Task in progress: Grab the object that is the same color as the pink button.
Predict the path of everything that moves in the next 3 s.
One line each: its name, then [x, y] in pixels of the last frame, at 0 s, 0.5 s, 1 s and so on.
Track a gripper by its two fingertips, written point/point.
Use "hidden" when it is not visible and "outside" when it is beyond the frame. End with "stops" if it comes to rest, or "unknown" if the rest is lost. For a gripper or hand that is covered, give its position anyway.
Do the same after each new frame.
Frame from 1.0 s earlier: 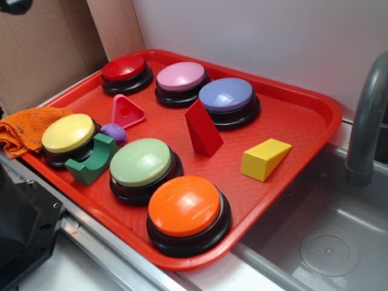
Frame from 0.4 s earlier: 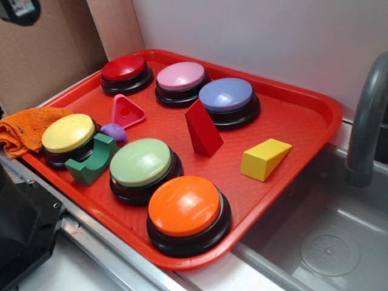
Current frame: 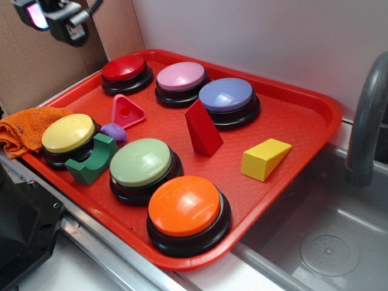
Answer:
pink hollow triangle block: [126, 112] [126, 112] [126, 112] [127, 112] [132, 112] [129, 88] [127, 35]
robot's right gripper: [49, 32]/[78, 44] [89, 64]/[121, 77] [108, 93]/[138, 106] [116, 111]/[144, 124] [120, 117]/[136, 125] [116, 102]/[130, 107] [113, 52]/[128, 55]

